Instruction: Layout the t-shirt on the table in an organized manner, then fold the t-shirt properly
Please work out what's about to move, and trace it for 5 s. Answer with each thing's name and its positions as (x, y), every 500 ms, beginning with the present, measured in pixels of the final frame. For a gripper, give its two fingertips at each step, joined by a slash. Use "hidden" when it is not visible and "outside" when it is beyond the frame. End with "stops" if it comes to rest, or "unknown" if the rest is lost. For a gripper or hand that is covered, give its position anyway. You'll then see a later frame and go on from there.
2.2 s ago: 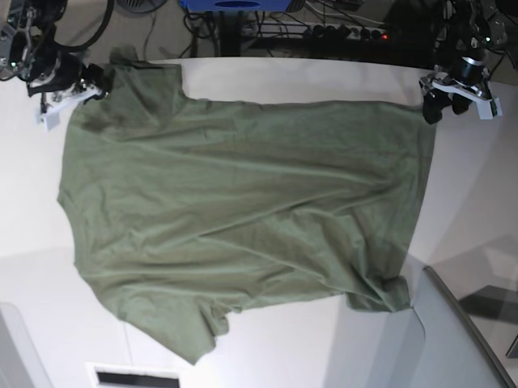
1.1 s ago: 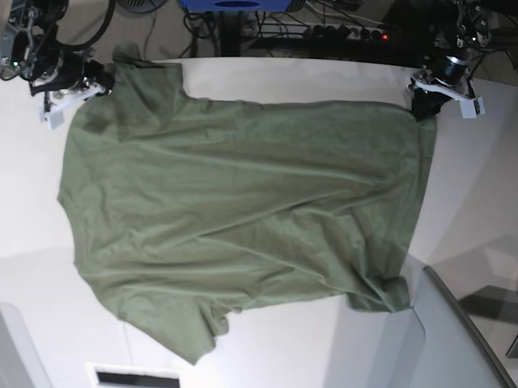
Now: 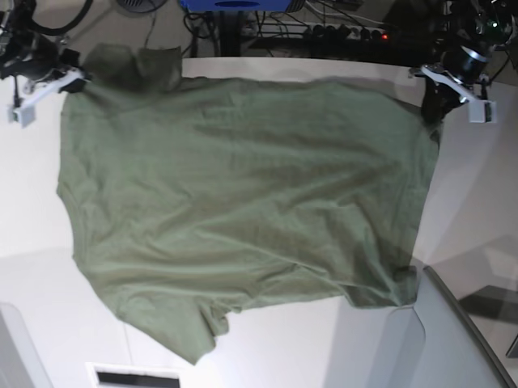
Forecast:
green t-shirt: (237, 190) (235, 183) (238, 181) (240, 179) (238, 190) (237, 204) stops
robot's left gripper: (433, 117)/(432, 117) (431, 92)/(430, 92) (444, 83)/(443, 84) (441, 74)/(440, 74) (442, 111)/(441, 111) (417, 140)/(416, 140) (421, 143)/(420, 144) (454, 167)/(425, 169) (489, 138)/(458, 141) (498, 128)/(468, 132) (496, 128)/(466, 132)
robot's right gripper: (82, 92)/(81, 92) (64, 86)/(64, 86) (68, 89)/(67, 89) (79, 89)/(78, 89) (75, 128)/(74, 128) (72, 168)/(72, 167) (83, 165)/(83, 165) (92, 181)/(65, 171) (91, 113)/(68, 99) (102, 108)/(100, 107) (102, 165)/(101, 164)

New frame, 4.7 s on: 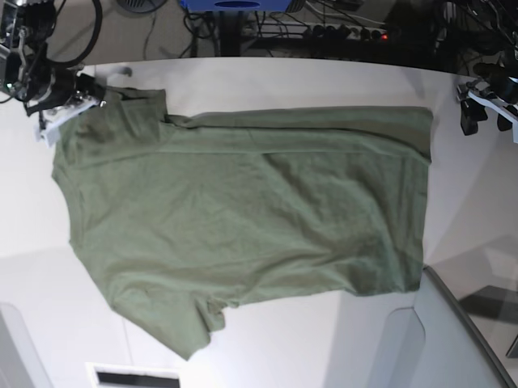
green t-shirt: (236, 206) (239, 209) (240, 210) (240, 210) (240, 210) (240, 210) (242, 209) (244, 208) (242, 200) (239, 186) (238, 183)
robot's left gripper: (498, 127)/(468, 131) (491, 121)/(461, 126) (486, 113)/(457, 117) (452, 99)/(428, 107) (437, 114)/(417, 126) (424, 121)/(417, 126) (424, 121)/(423, 122) (430, 126)/(429, 127) (428, 123)/(426, 124) (434, 112)/(432, 113) (432, 118)/(431, 119)
robot's right gripper: (102, 106)/(102, 105) (105, 191)/(104, 190) (128, 233)/(105, 221) (94, 174)/(64, 162) (89, 126)/(60, 115) (81, 117)/(65, 97) (63, 139)/(54, 113) (85, 144)/(75, 126) (79, 130)/(79, 129) (65, 113)/(64, 112) (68, 114)/(67, 113)

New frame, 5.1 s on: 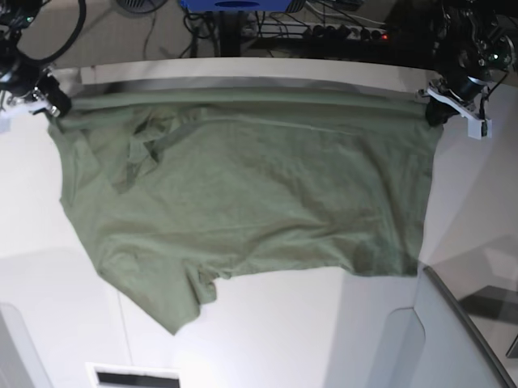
green t-shirt: (239, 187) (235, 221) (228, 270) (228, 261) (228, 252) (226, 238) (223, 221) (222, 206) (222, 196) stops
robot's left gripper: (434, 124)/(432, 124) (445, 212)/(443, 212) (432, 312)/(430, 312) outside (405, 244)/(403, 244) (405, 196)/(403, 195) (408, 165)/(406, 165) (405, 144)/(403, 143) (407, 130)/(405, 130) (407, 131)/(405, 130) (450, 129)/(439, 127)
robot's right gripper: (65, 120)/(65, 120) (43, 209)/(42, 208) (17, 311)/(17, 310) outside (65, 228)/(64, 227) (69, 164)/(68, 164) (62, 136)/(62, 135) (62, 113)/(62, 113) (61, 106)/(60, 106) stops

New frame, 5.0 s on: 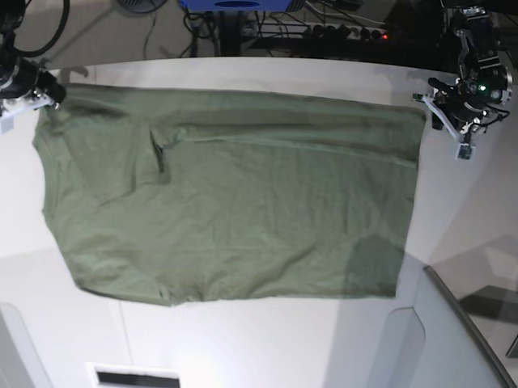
green t-shirt: (222, 194) (222, 194) (222, 194) (223, 193) (227, 171) (231, 168) (233, 166) (233, 166) (233, 166) (236, 164) (240, 162)
robot's left gripper: (450, 129)/(439, 127) (473, 151)/(461, 151) (397, 147)/(397, 147) (395, 130)/(395, 130) (401, 105)/(400, 105) (438, 170)/(438, 170) (440, 188)/(440, 188) (447, 176)/(447, 176) (429, 174)/(429, 174) (391, 174)/(391, 174) (396, 184)/(396, 184)
robot's right gripper: (61, 105)/(61, 105) (50, 119)/(33, 103) (71, 140)/(71, 140) (73, 126)/(73, 126) (73, 99)/(72, 99) (51, 177)/(50, 176) (75, 241)/(38, 229) (78, 227)/(59, 222) (75, 222)/(74, 222) (78, 200)/(77, 200) (110, 170)/(77, 162)

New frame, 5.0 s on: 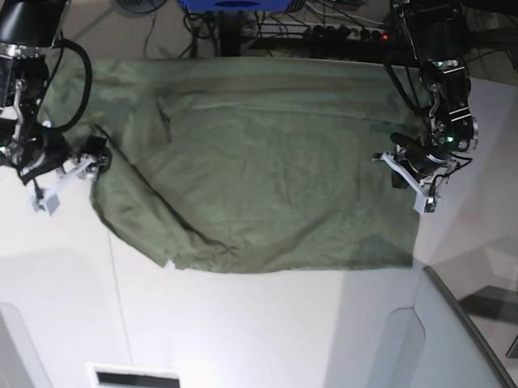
robot's left gripper: (396, 184)/(396, 184) (400, 178)/(399, 178) (403, 172)/(403, 172) (403, 173)/(403, 173) (403, 175)/(403, 175) (404, 178)/(404, 178) (403, 176)/(403, 176) (409, 176)/(408, 176) (409, 175)/(409, 175) (426, 200)/(426, 200) (438, 237)/(418, 240)
robot's right gripper: (110, 170)/(77, 162) (121, 232)/(96, 231) (116, 229)/(99, 229) (104, 234)/(104, 234) (100, 230)/(99, 230) (135, 163)/(112, 158) (133, 229)/(108, 223) (130, 226)/(106, 219) (124, 224)/(124, 224) (111, 292)/(110, 292) (138, 289)/(137, 289)

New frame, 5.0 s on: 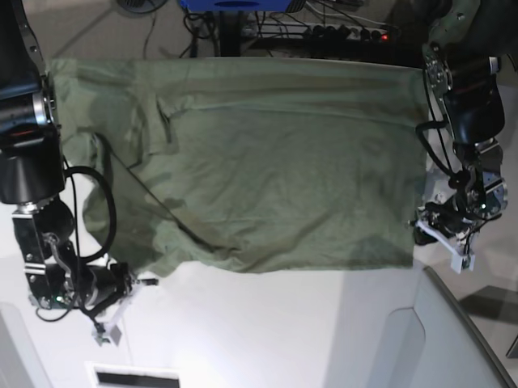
green t-shirt: (241, 164) (241, 164) (240, 164) (236, 159) (232, 154) (232, 154) (234, 156) (239, 166) (242, 176) stops
robot's left gripper: (438, 237)/(418, 240) (432, 217)/(402, 224) (414, 229)/(413, 229) (421, 196)/(421, 196) (475, 182)/(440, 180) (441, 209)/(411, 216) (421, 219)/(409, 223) (403, 288)/(402, 288) (413, 307)/(412, 308) (411, 270)/(410, 270) (412, 267)/(410, 267)
robot's right gripper: (138, 289)/(137, 289) (131, 279)/(130, 279) (133, 271)/(132, 271) (131, 275)/(130, 275) (133, 275)/(132, 275) (132, 274)/(132, 274) (132, 267)/(131, 267) (100, 281)/(99, 281) (123, 317)/(122, 317) (130, 279)/(129, 279) (111, 262)/(74, 264)

